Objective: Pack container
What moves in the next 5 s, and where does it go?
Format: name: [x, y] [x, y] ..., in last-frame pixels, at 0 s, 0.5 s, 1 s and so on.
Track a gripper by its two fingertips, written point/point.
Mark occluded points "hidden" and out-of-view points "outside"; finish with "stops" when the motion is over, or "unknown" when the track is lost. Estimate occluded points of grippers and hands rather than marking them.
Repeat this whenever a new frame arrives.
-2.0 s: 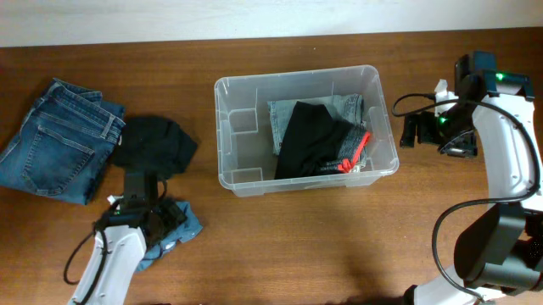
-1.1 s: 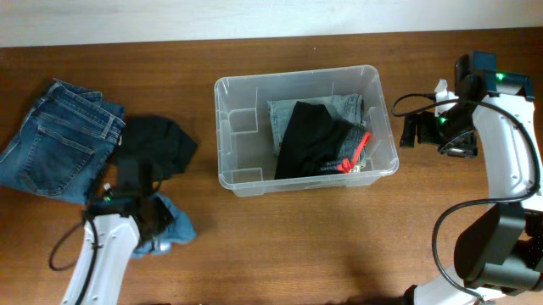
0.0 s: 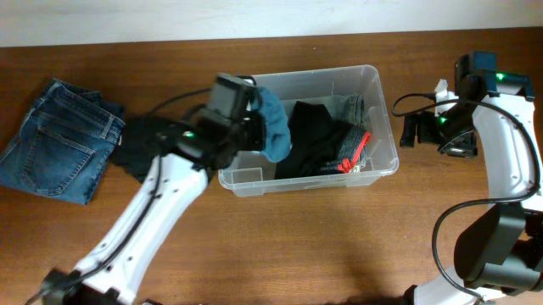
blue cloth garment: [271, 124] [259, 135] [255, 143] [259, 151] [266, 161] stops
robot's left gripper: [250, 125]/[253, 125] [242, 134]/[245, 135] [249, 153]/[252, 154] [255, 163]/[258, 164] [242, 162]/[263, 171] [260, 147]/[266, 149] [271, 157]/[271, 157] [271, 178]/[271, 178] [264, 140]/[264, 140] [261, 146]/[262, 146] [262, 166]/[262, 166]

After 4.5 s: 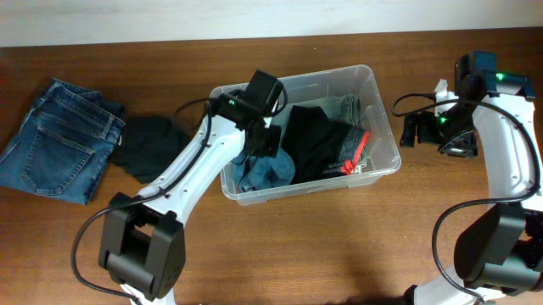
blue cloth garment: [263, 163] [263, 163] [263, 164] [263, 164] [262, 158] [259, 151] stops
robot's left gripper: [261, 146]/[262, 146] [262, 166]/[262, 166] [240, 134]/[240, 134] [247, 200]/[247, 200] [252, 207]/[252, 207] [242, 192]/[243, 192] [226, 150]/[228, 150] [118, 130]/[167, 120] [136, 123]/[180, 120] [151, 139]/[189, 132] [154, 148]/[190, 136]

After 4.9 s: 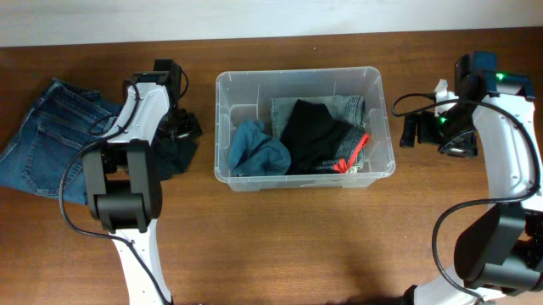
black garment with white logo: [154, 148] [151, 149] [150, 103] [215, 89] [248, 98] [247, 101] [255, 114] [255, 113] [257, 113] [260, 115] [259, 119]
robot's left gripper: [154, 148]/[190, 136] [163, 146]/[168, 144] [147, 102]/[151, 100] [216, 75]/[221, 76] [253, 98]/[258, 101] [250, 88]/[256, 91] [263, 112]/[269, 115] [263, 113]/[268, 116] [258, 102]/[263, 104] [263, 107]/[268, 110] [248, 109]/[265, 117]

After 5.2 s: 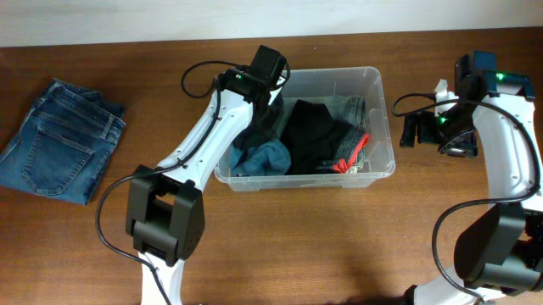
robot's left gripper: [240, 109]/[270, 124] [234, 85]/[272, 103] [257, 100]/[257, 100] [258, 127]/[258, 127] [121, 66]/[146, 60] [27, 147]/[45, 119] [64, 197]/[67, 172] [66, 214]/[72, 189] [64, 198]/[68, 169] [66, 196]/[70, 165] [75, 189]/[76, 178]

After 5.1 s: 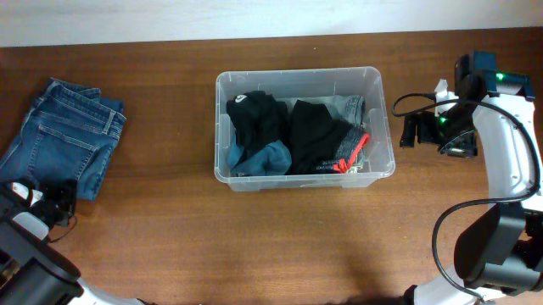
folded dark blue jeans: [63, 140] [68, 148] [73, 156] [75, 161] [74, 160] [73, 160] [72, 160] [71, 157] [74, 147] [82, 74] [191, 28]
robot's left gripper: [75, 188]/[76, 180] [59, 191]/[60, 187] [90, 201]/[91, 197] [97, 214]/[103, 195] [108, 209]/[113, 188] [97, 223]/[93, 197] [87, 214]/[83, 191] [86, 206]/[85, 202] [53, 162]/[54, 158] [66, 47]/[68, 45] [175, 3]/[178, 4]

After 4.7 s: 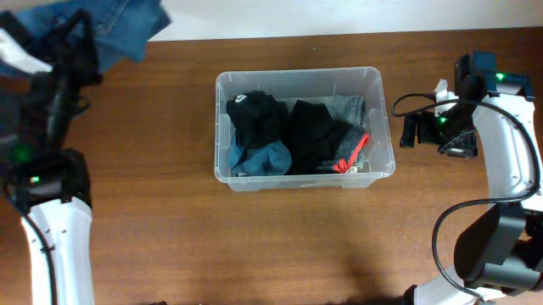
folded dark blue jeans: [85, 29] [262, 27] [325, 46] [342, 62] [340, 68] [339, 83] [323, 107] [306, 126] [298, 133] stops
robot's left gripper: [87, 15]/[90, 14] outside [350, 22]/[352, 24] [345, 33]/[347, 35] [341, 37]/[343, 39] [342, 68]/[344, 70] [305, 97]/[308, 99] [261, 139]/[265, 140] [231, 123]/[260, 128] [213, 108]/[259, 102] [224, 125]/[257, 99]

